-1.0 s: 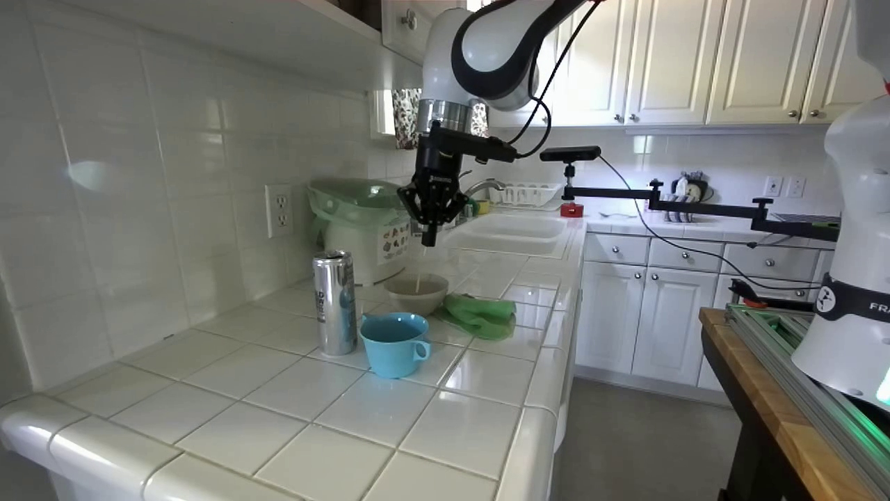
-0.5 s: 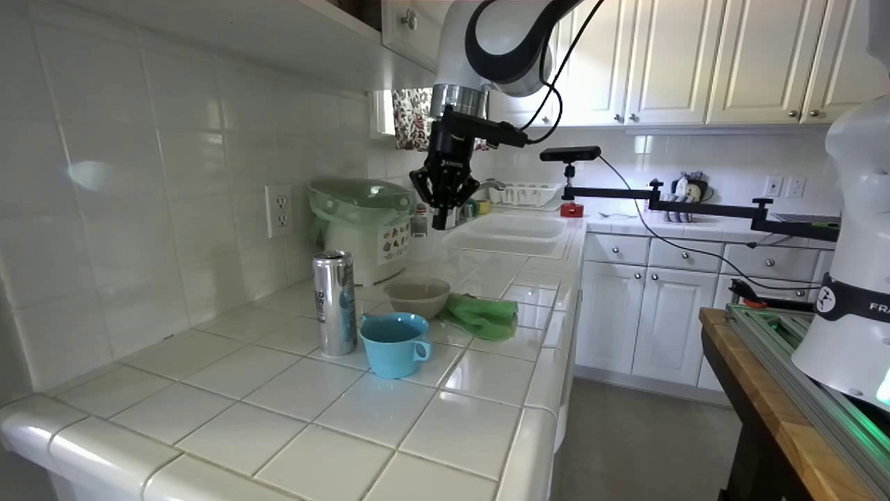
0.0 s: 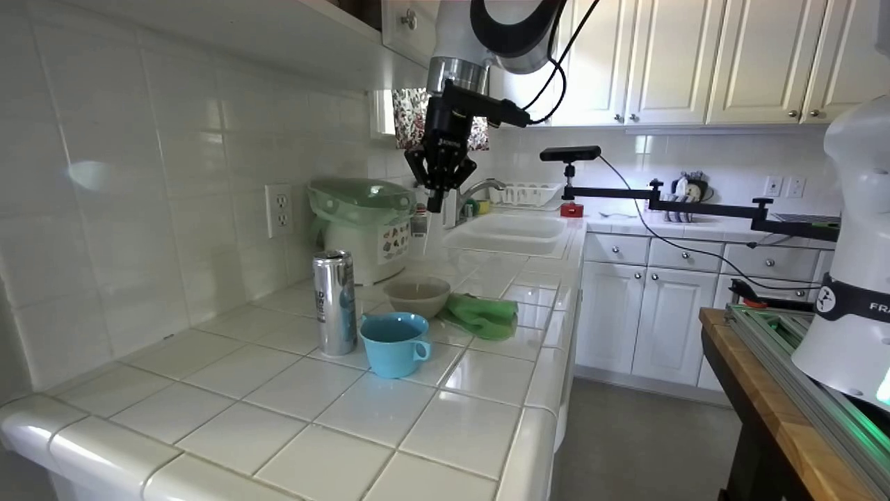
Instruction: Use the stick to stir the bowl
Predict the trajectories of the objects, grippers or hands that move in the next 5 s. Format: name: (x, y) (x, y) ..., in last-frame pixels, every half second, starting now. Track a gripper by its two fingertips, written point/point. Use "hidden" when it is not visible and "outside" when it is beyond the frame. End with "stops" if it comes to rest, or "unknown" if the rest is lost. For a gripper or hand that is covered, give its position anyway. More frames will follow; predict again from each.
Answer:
thin wooden stick: (426, 245) (407, 230) (381, 235) (371, 255) (383, 268) (404, 285) (414, 296) (419, 305) (416, 313) (407, 320) (407, 320)
gripper: (434, 212)/(433, 212) (418, 191)/(417, 191) (397, 190)/(396, 190) (389, 211)/(388, 211) (400, 221)/(399, 221) (420, 238)/(419, 238) (431, 251)/(430, 251) (433, 263)/(432, 263) (442, 265)/(423, 262) (451, 253)/(412, 248) (470, 228)/(434, 223)

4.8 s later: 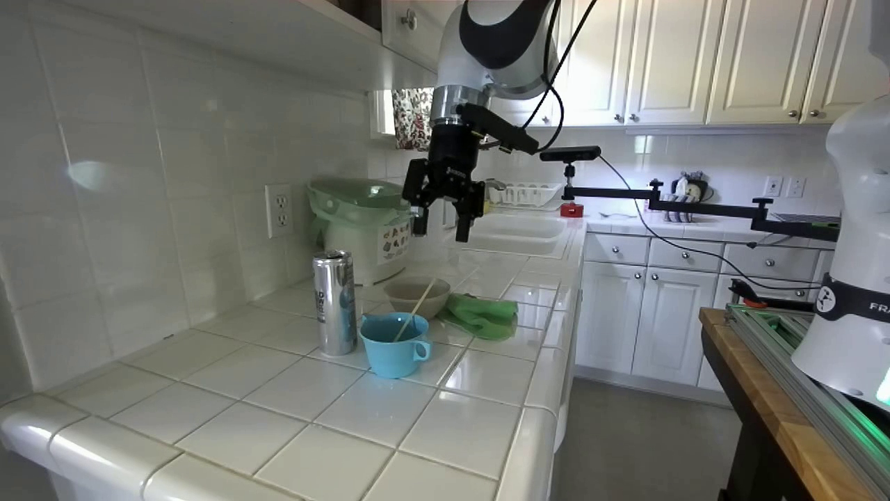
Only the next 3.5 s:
gripper: (459, 243)/(421, 237) (489, 200)/(456, 194) (517, 157)/(485, 148) (557, 116)/(532, 112) (551, 102)/(534, 108) (520, 112)/(499, 115) (509, 116)/(485, 112) (512, 115)/(485, 105)

